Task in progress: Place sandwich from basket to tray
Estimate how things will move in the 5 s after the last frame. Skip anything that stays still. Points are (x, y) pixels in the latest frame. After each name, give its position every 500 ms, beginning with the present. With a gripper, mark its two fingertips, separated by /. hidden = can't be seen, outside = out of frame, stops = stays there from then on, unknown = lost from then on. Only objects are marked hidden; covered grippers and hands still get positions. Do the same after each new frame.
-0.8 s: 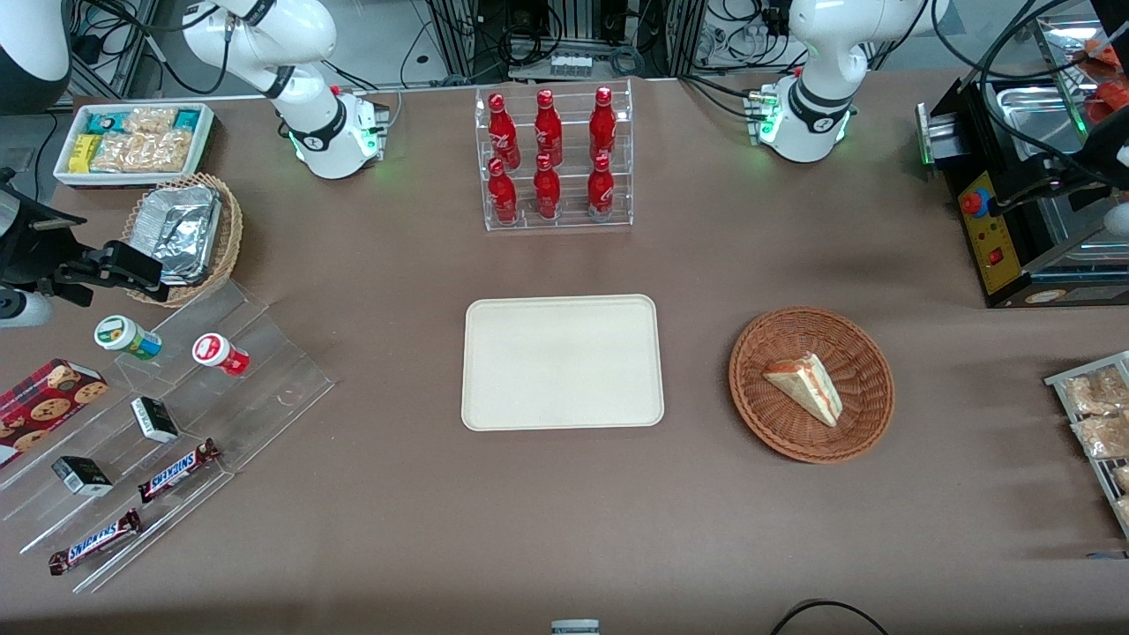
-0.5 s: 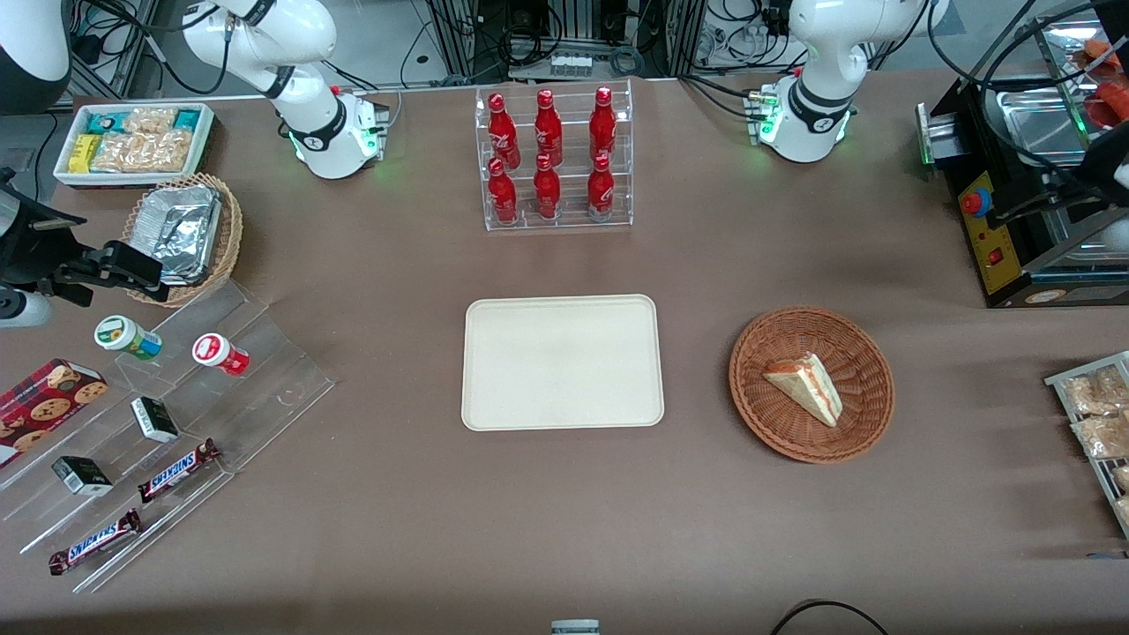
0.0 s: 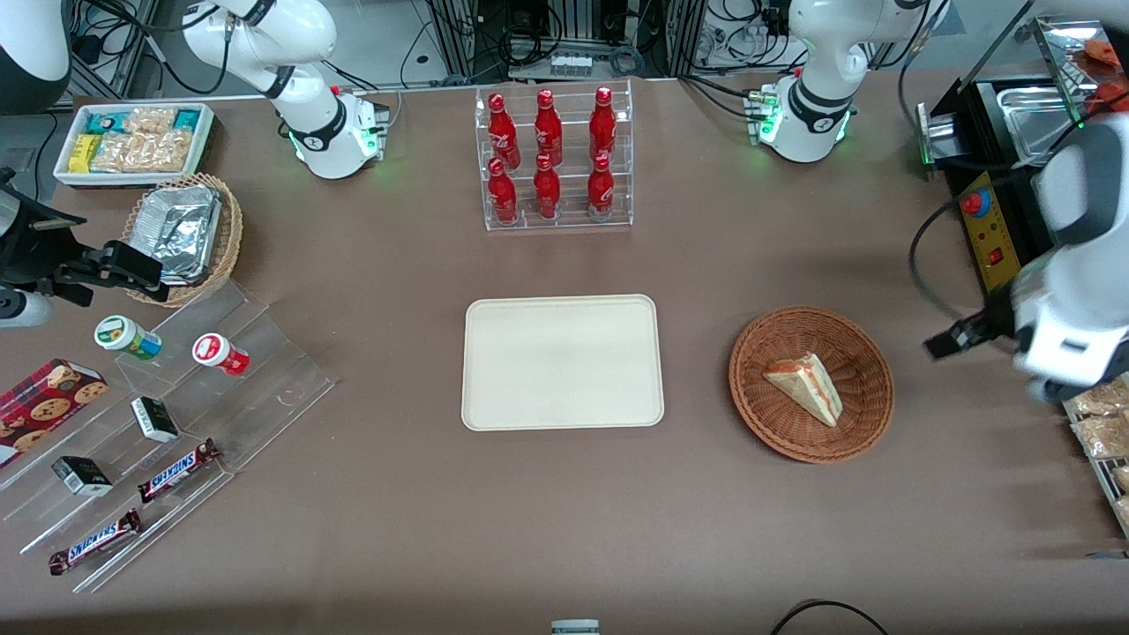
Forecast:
wrapped triangular sandwich: (806, 386) (806, 386) (806, 386) (806, 386) (806, 386) (791, 380) (753, 365) (715, 350) (611, 335) (567, 340) (563, 350)
gripper: (931, 346)/(987, 317) (853, 411)/(883, 367) (823, 398)/(851, 359) (801, 392)/(826, 353) (796, 387)/(821, 350) (799, 384)/(813, 364) (818, 367)/(825, 359) (713, 320)/(721, 315) (592, 296)/(600, 295) (562, 318)/(570, 318) (557, 332)/(565, 332)

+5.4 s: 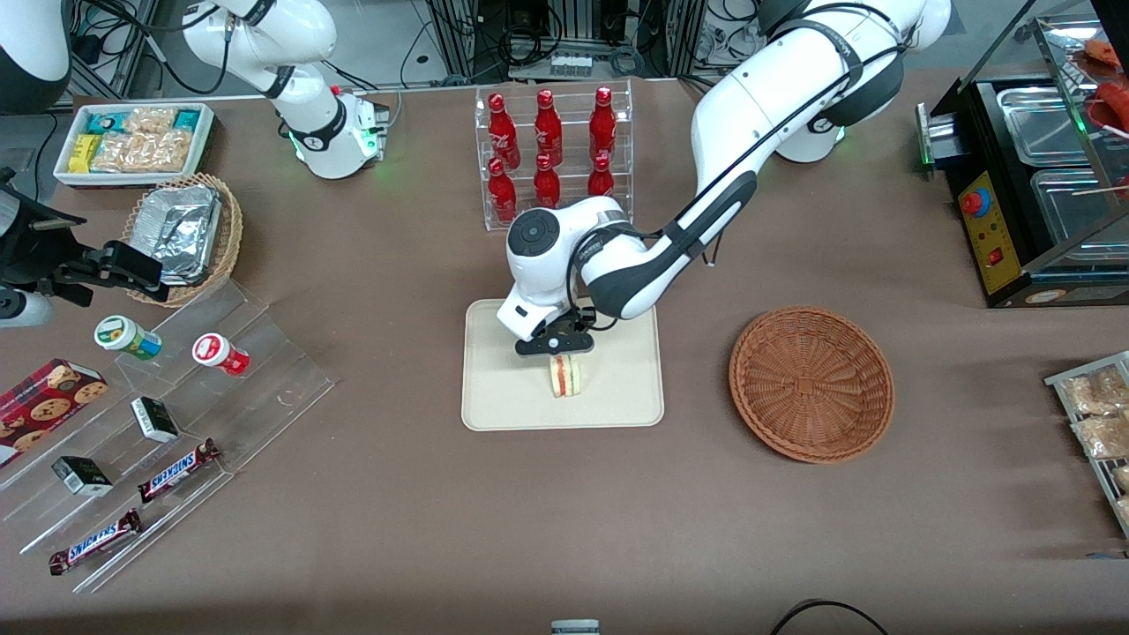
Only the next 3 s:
gripper: (554, 341)/(571, 339) (541, 333)/(590, 324) (611, 308)/(667, 283) (745, 309)/(804, 278) (844, 284)/(911, 260) (960, 244)/(1033, 228) (999, 221)/(1067, 211)

